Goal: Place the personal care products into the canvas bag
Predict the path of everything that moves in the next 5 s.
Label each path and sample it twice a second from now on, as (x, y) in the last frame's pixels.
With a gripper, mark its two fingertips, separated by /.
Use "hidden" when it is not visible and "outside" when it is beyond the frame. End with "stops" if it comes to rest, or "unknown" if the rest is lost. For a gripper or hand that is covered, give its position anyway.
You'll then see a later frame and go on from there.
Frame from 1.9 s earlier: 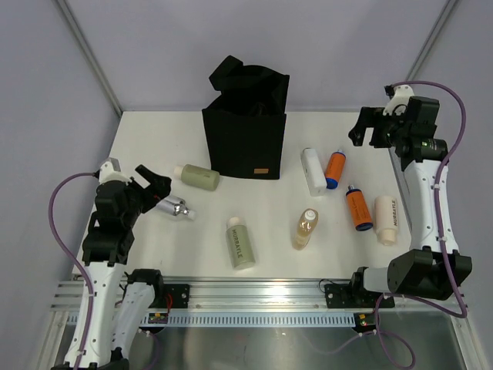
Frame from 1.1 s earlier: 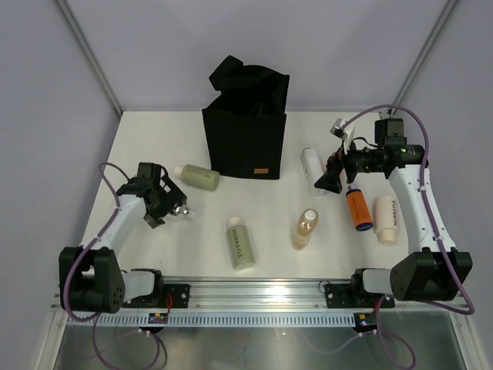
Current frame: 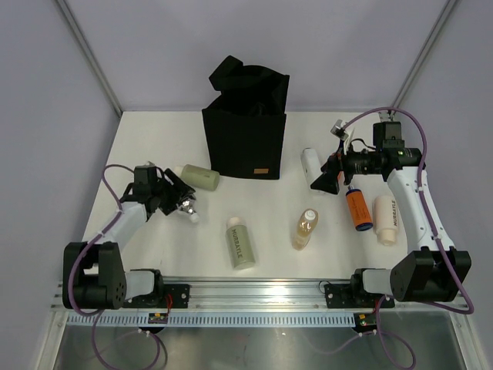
silver bottle: (182, 203) (208, 151) (233, 96) (250, 98) (254, 114) hidden hidden hidden hidden hidden hidden
white rectangular bottle: (313, 171) (313, 171) (313, 171) (313, 171) (313, 171) (313, 171) (313, 171) (313, 174) (313, 180) (306, 142) (286, 81)
robot's left gripper: (181, 203)/(193, 190) (207, 159)/(218, 150) (230, 67)/(245, 59) (244, 108)/(261, 105) (237, 92)/(262, 92) (212, 94)/(239, 94) (183, 152)/(209, 147) (179, 186)/(201, 174) (181, 191)/(202, 176) stops
robot's right gripper: (311, 185)/(321, 169) (310, 182)/(319, 166) (310, 180)/(318, 165) (309, 179)/(318, 163) (306, 183)/(315, 168) (300, 164)/(320, 158) (304, 161)/(326, 158) (304, 166)/(317, 165) (304, 170)/(314, 171) (304, 135)/(311, 136) (284, 68)/(291, 65)

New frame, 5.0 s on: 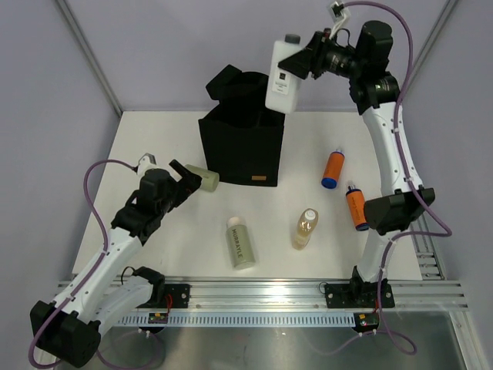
white rectangular bottle: (284, 76) (248, 98) (247, 134) hidden hidden hidden hidden hidden hidden hidden (246, 141)
green bottle: (197, 178) (197, 178) (197, 178) (197, 178) (197, 178) (195, 183) (190, 192) (204, 144) (232, 91) (253, 108) hidden
robot's left gripper: (180, 193)/(199, 177) (179, 199)/(197, 182) (183, 200)/(198, 181) (194, 193)/(206, 172) (193, 187)/(204, 166) (194, 188)/(201, 176) (184, 201)/(196, 189) (198, 150)/(214, 144) (234, 75)/(252, 71) (246, 109)/(263, 108) (242, 111)/(266, 111)
robot's right gripper: (279, 64)/(286, 61) (239, 93)/(248, 86) (246, 135)/(253, 123) (244, 125)/(254, 104) (270, 134)/(280, 112) (284, 150)/(294, 133) (295, 151)/(306, 137) (303, 152)/(315, 139) (305, 161)/(317, 148) (307, 169)/(319, 155) (311, 161)/(328, 155)

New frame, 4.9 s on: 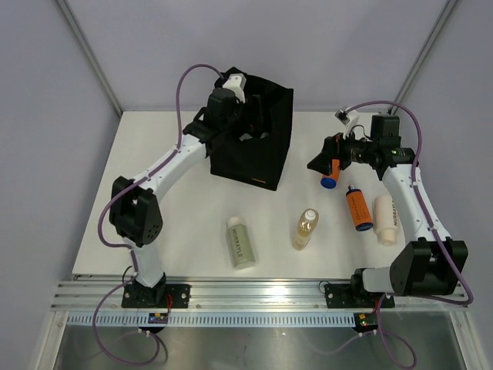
orange pump bottle: (334, 169) (334, 169) (333, 169) (330, 168) (335, 166) (335, 118) (260, 67) (247, 123) hidden hidden hidden
robot's left gripper: (243, 119)/(267, 119) (228, 101)/(255, 104) (185, 151)/(212, 151) (181, 180)/(205, 174) (183, 184)/(206, 178) (189, 193)/(212, 187) (199, 199)/(220, 194) (207, 209)/(228, 204) (220, 222)/(242, 218) (228, 241)/(253, 239) (225, 240)/(248, 239)
robot's right gripper: (308, 165)/(323, 155) (320, 148)/(341, 156) (320, 162)/(342, 170) (322, 172)/(336, 177) (323, 172)/(334, 178) (324, 123)/(333, 125) (250, 80)/(260, 67) (250, 142)/(258, 131) (250, 118)/(265, 98) (292, 122)/(311, 108) (305, 146)/(323, 135)

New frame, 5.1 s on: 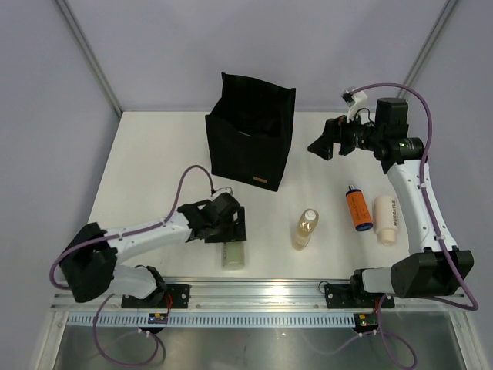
green Murrayle bottle: (233, 244) (234, 243) (233, 242) (239, 218) (250, 167) (254, 95) (260, 119) (270, 137) stops
clear amber bottle: (305, 229) (305, 229) (305, 229) (305, 229) (305, 229) (305, 229) (305, 229) (305, 229) (304, 229) (301, 225) (291, 203)
robot's left gripper: (223, 238)/(245, 236) (222, 243)/(247, 244) (227, 241)/(244, 242) (237, 222)/(252, 221) (250, 160)/(265, 159) (249, 75)/(266, 70) (246, 113)/(269, 108) (228, 91)/(255, 91) (197, 146)/(224, 151) (191, 164)/(216, 166) (193, 168)/(217, 169)
robot's right gripper: (309, 148)/(327, 138) (310, 151)/(328, 143) (310, 152)/(327, 144) (309, 153)/(326, 145) (308, 155)/(324, 146) (309, 163)/(323, 149) (315, 202)/(319, 175) (321, 204)/(312, 177) (315, 234)/(299, 210) (307, 236)/(299, 222) (287, 212)/(288, 202)

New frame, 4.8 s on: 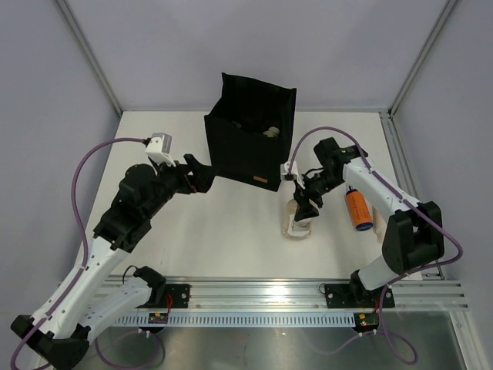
clear amber bottle: (298, 218) (281, 180) (271, 99) (262, 110) (247, 127) (244, 132) (248, 136) stops
orange pump bottle: (358, 208) (358, 208) (358, 208) hidden (358, 208) (358, 208) (358, 208) (359, 208) (360, 202) (343, 167) (291, 73)
robot's left gripper: (192, 166)/(217, 167) (191, 173)/(216, 173) (187, 177)/(212, 175) (186, 182)/(211, 180) (191, 187)/(215, 186) (189, 190)/(214, 191) (188, 190)/(214, 193) (187, 192)/(213, 194) (189, 193)/(215, 195) (191, 192)/(216, 193) (193, 187)/(218, 189)
robot's right gripper: (295, 220)/(293, 207) (274, 173)/(279, 165) (255, 75)/(263, 65) (249, 102)/(257, 93) (254, 101)/(271, 83) (337, 135)/(360, 134) (346, 197)/(369, 192) (349, 208)/(371, 202) (348, 208)/(362, 204) (331, 166)/(342, 166) (284, 63)/(297, 52)

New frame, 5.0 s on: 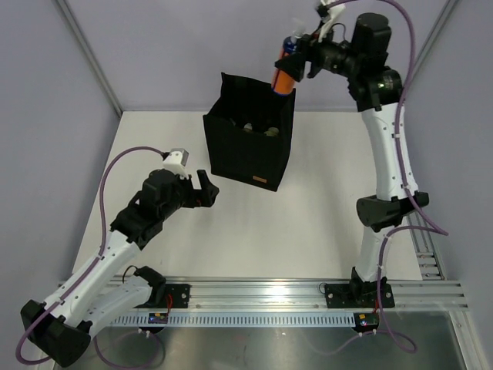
orange pump bottle: (287, 65) (258, 108) (246, 125) (240, 131) (240, 131) (240, 131) (240, 131) (240, 131) (240, 131) hidden (238, 135)
cream bottle: hidden (389, 220) (392, 220) (389, 220) (388, 220) (381, 213) (361, 173) (297, 82) (244, 110) (245, 132) (255, 134)
robot's right gripper: (276, 62)/(289, 51) (243, 105)/(258, 93) (267, 91)/(286, 72) (369, 183)/(395, 182) (371, 215)/(397, 214) (368, 217)/(388, 216) (344, 171)/(358, 171) (273, 75)/(287, 60) (238, 110)/(251, 97) (251, 106)/(269, 89) (325, 122)/(354, 115)

